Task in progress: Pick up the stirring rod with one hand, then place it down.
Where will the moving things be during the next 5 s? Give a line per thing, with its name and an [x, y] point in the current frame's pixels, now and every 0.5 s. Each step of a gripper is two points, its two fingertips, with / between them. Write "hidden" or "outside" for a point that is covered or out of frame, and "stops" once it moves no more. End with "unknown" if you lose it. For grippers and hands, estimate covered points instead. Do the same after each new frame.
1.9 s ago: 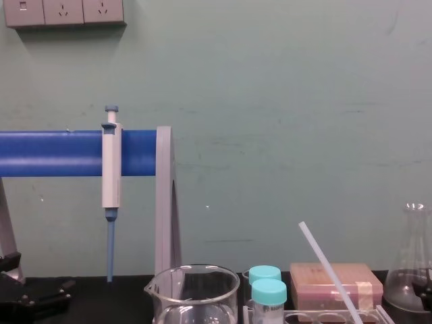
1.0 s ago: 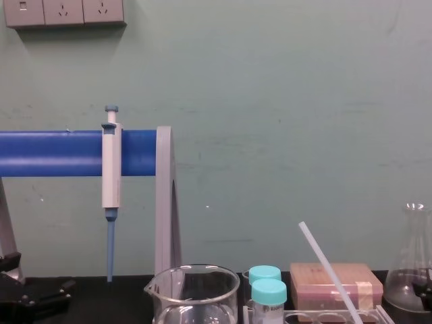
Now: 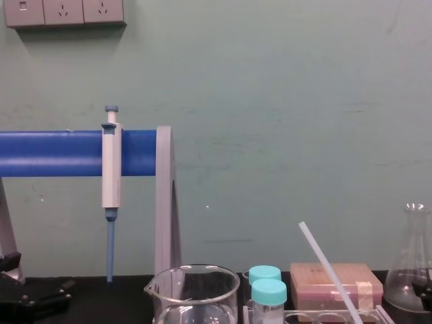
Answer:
white translucent stirring rod: [347, 301] [347, 301] [347, 301] [347, 301] [347, 301] [347, 301] [347, 301] [347, 301] [348, 296] [350, 292] [352, 274]
right black gripper: [415, 288]/[431, 273] [398, 263]/[431, 240] [349, 255]/[392, 218] [318, 248]/[358, 214] [304, 249]/[339, 226] [298, 255]/[330, 241] [298, 262]/[328, 249] [300, 259]/[326, 248] [306, 252]/[326, 244] [313, 245]/[326, 240] [321, 225]/[329, 221]

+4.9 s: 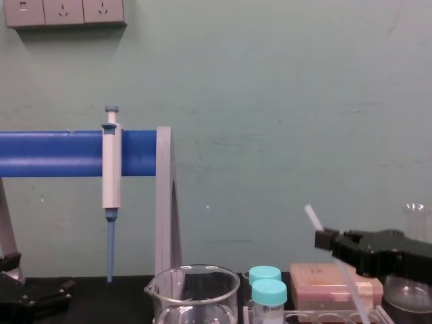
white translucent stirring rod: [351, 288] [356, 218] [364, 166] [387, 191] [391, 200] stops
right black gripper: [319, 240]/[326, 236] [331, 166]/[340, 162] [347, 112]/[358, 107] [371, 135]/[383, 130] [374, 144]/[386, 139] stops

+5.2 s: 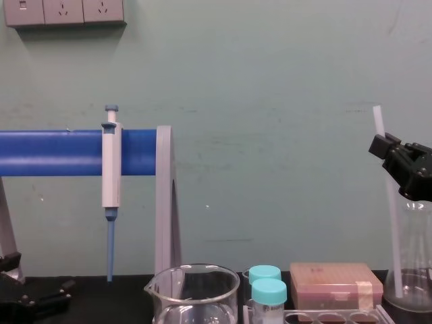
white translucent stirring rod: [391, 201] [386, 200] [373, 213] [359, 228] [353, 243] [347, 258] [348, 280] [350, 292] [349, 297] [346, 301] [346, 301]
right black gripper: [375, 145]/[386, 140] [368, 144]/[379, 139] [353, 157]/[364, 151] [338, 171]/[348, 165] [331, 187]/[341, 182] [324, 203]/[334, 198] [322, 227]/[331, 222] [321, 240]/[330, 235] [316, 242]/[329, 235] [311, 240]/[332, 229] [315, 230]/[349, 214]

